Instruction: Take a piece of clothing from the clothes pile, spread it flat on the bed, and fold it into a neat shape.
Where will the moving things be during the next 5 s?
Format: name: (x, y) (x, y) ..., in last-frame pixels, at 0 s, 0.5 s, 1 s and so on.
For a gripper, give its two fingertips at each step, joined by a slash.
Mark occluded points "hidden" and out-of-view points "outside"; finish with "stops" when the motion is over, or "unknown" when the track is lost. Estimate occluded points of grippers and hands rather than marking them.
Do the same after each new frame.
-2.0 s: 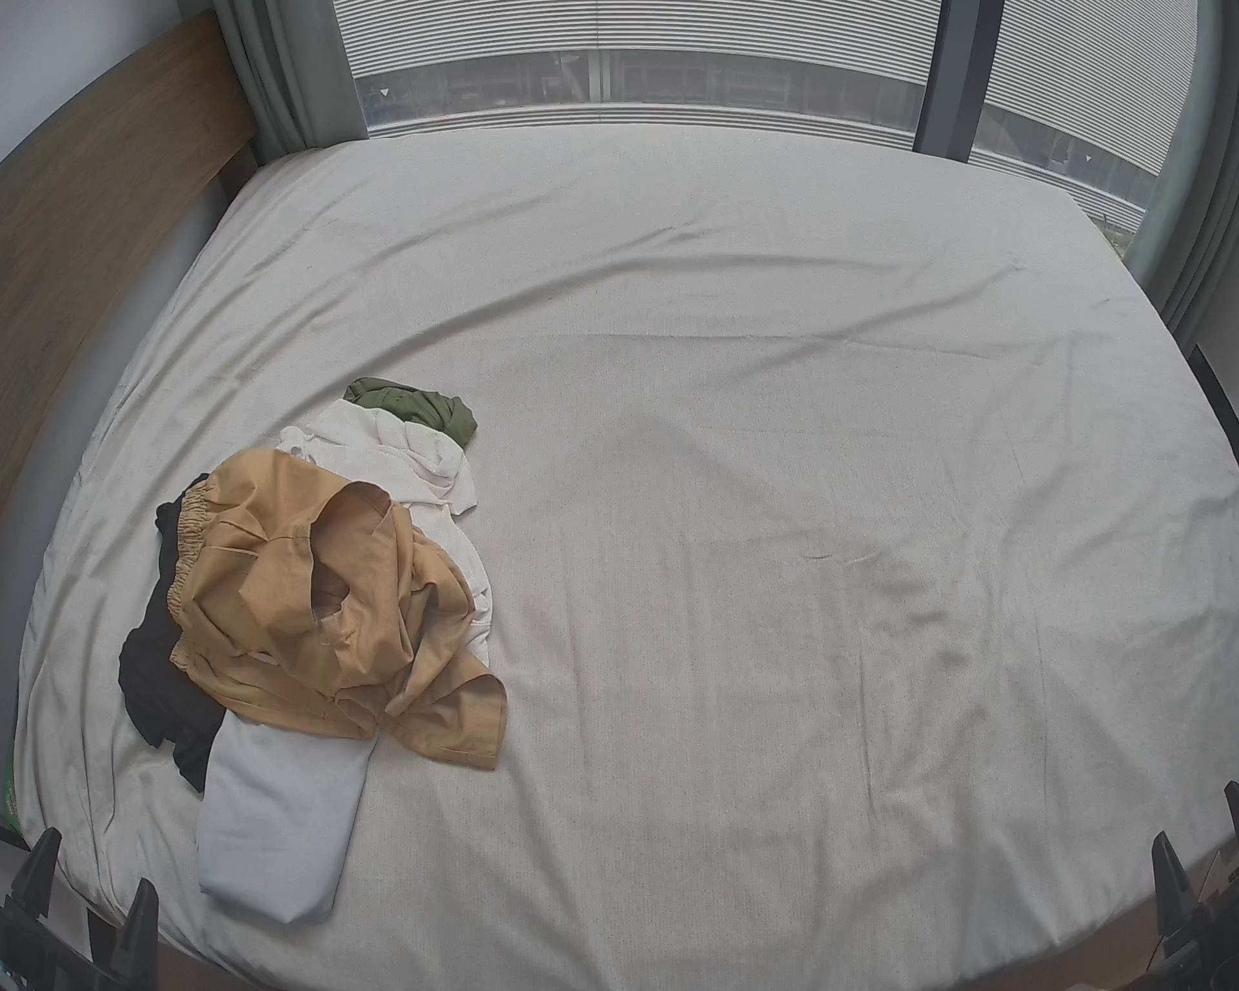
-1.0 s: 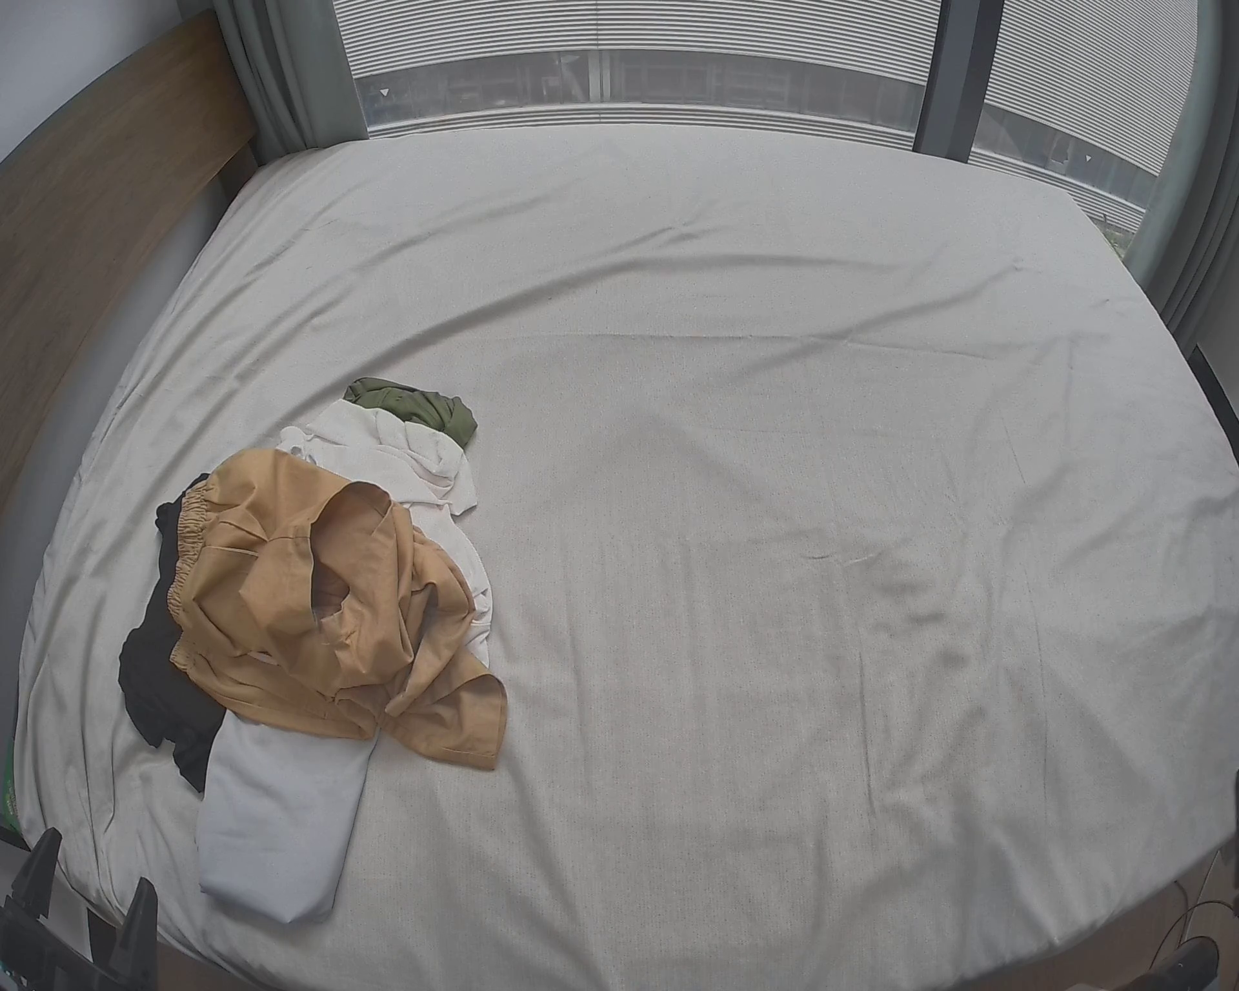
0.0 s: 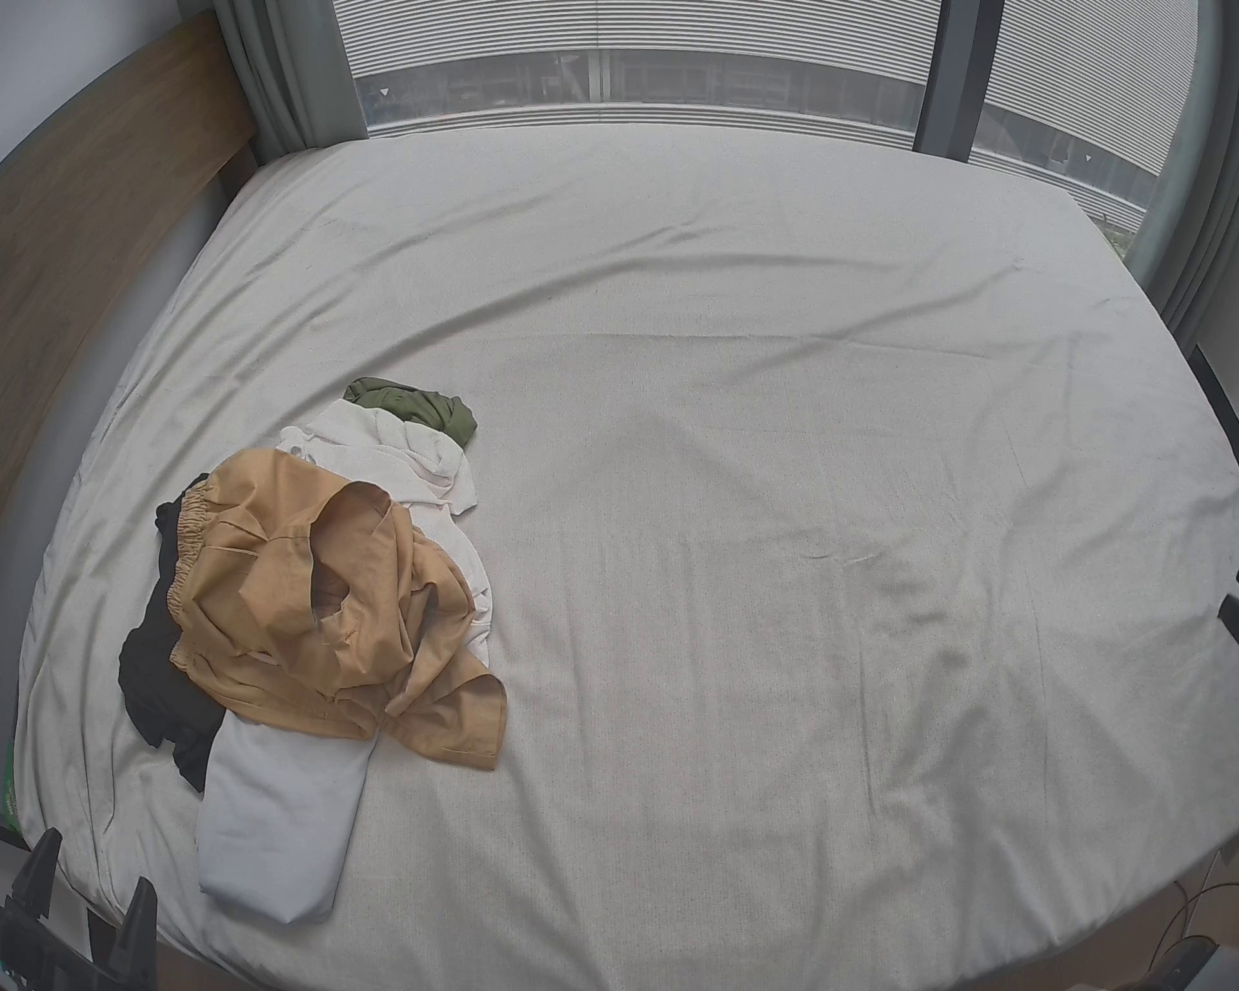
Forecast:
robot's right gripper: (1232, 578)/outside (1129, 504)/(1153, 507) (1012, 535)/(1056, 530) (820, 537)/(890, 520) (703, 600)/(787, 574) (633, 652)/(719, 623) (545, 703)/(634, 666) (485, 736)/(572, 698) (454, 748)/(536, 715) (430, 749)/(511, 719) (418, 749)/(498, 721)

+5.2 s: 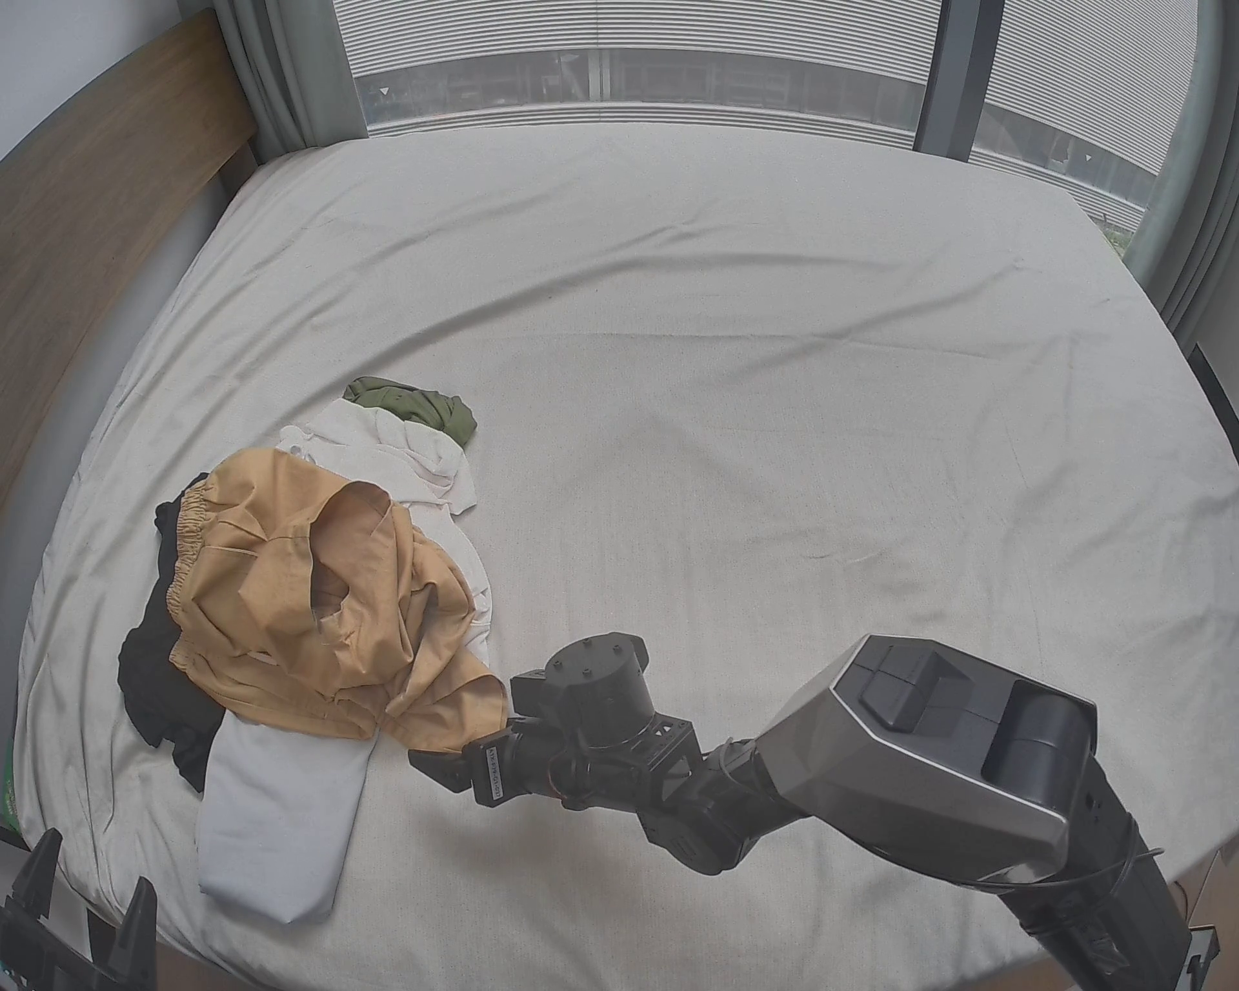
tan shorts: (327, 610) (327, 610) (338, 618) (364, 629) (393, 641) (426, 662) (472, 680) (521, 697) (559, 715) (595, 734) (624, 748)
robot's right gripper: (416, 746)/(490, 720) (467, 736)/(471, 735) (499, 759)/(503, 758) (544, 780)/(549, 778) (591, 794)/(595, 792) (644, 807)/(648, 805) (716, 804)/(720, 802) (786, 802)/(790, 801) (832, 815)/(836, 813) (864, 827)/(868, 825) (895, 844)/(899, 843)

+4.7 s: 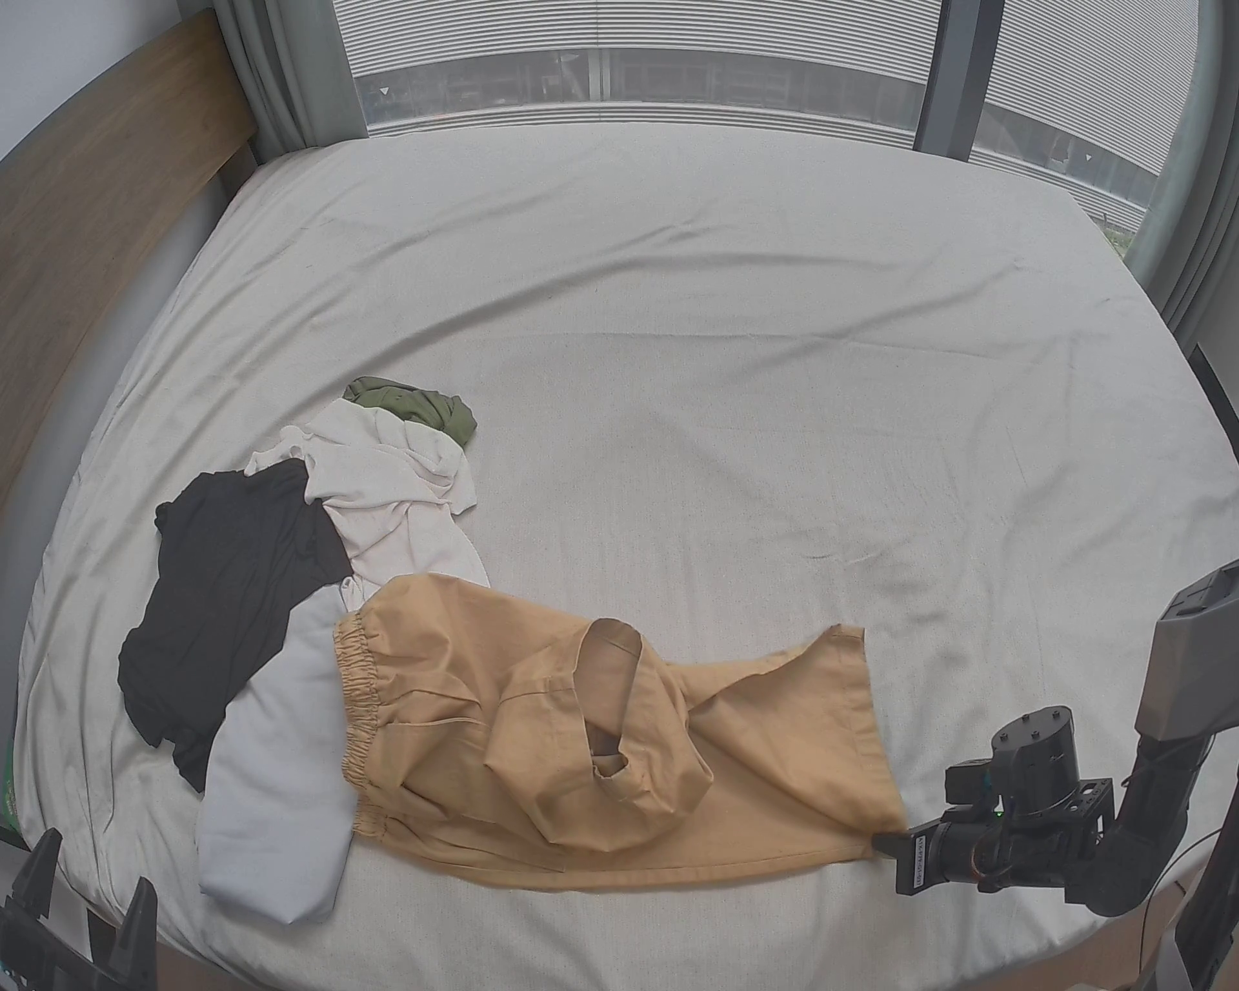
tan shorts: (610, 741) (633, 753) (656, 765) (679, 776) stops
robot's right gripper: (880, 836)/(884, 834) (900, 847)/(904, 846) (915, 854)/(920, 853) (948, 865)/(952, 864) (952, 864)/(957, 863) (911, 838)/(986, 817) (889, 808)/(964, 772) (822, 766)/(901, 725) (717, 763)/(803, 713) (645, 760)/(736, 712) (608, 778)/(700, 730)

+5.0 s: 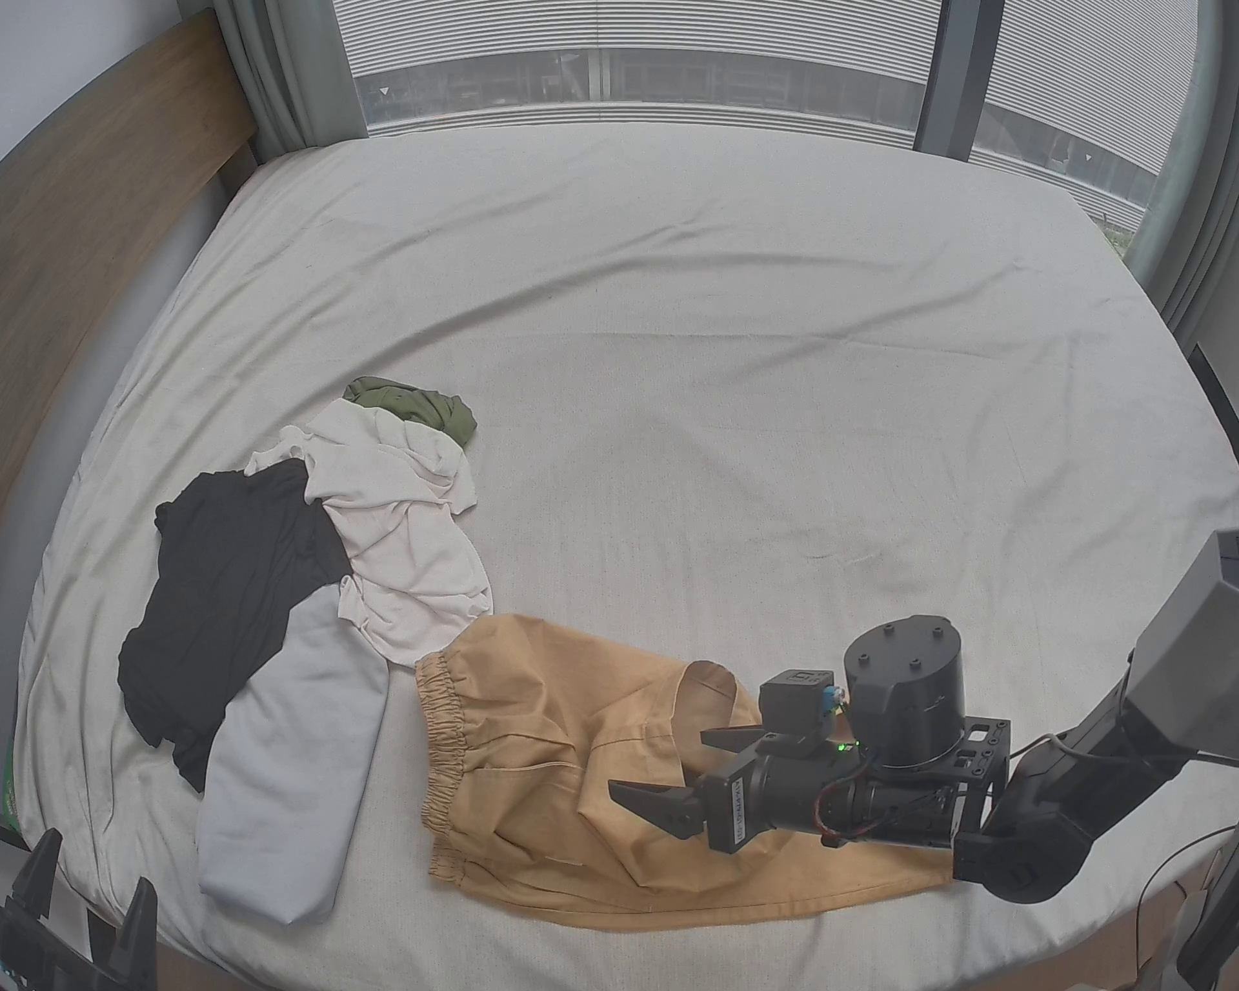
robot's right gripper: (608, 778)/(700, 730) (564, 783)/(657, 733) (543, 787)/(636, 739) (574, 741)/(578, 739) (546, 751)/(607, 726) (557, 722)/(612, 704) (587, 724)/(592, 723) (637, 687)/(642, 685) (747, 659)/(751, 657) (857, 630)/(859, 628) (894, 635)/(897, 634)

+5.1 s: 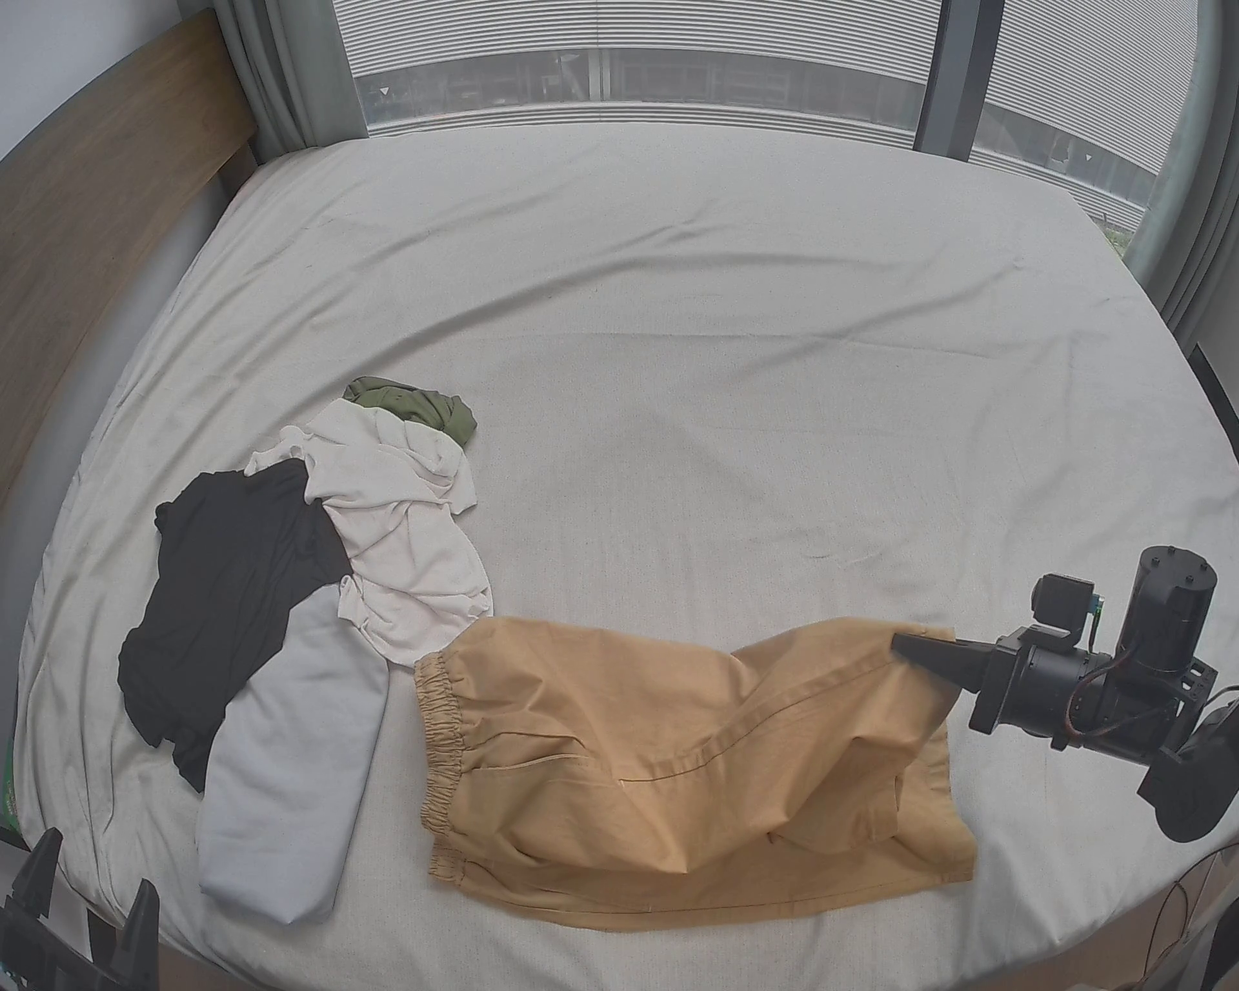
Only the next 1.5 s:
robot's left gripper: (58, 830)/(146, 882) (16, 791)/(100, 855) (14, 693)/(62, 772) (113, 518)/(149, 572)
robot's right gripper: (901, 632)/(903, 631) (916, 619)/(918, 618) (918, 612)/(921, 612) (931, 587)/(933, 586)

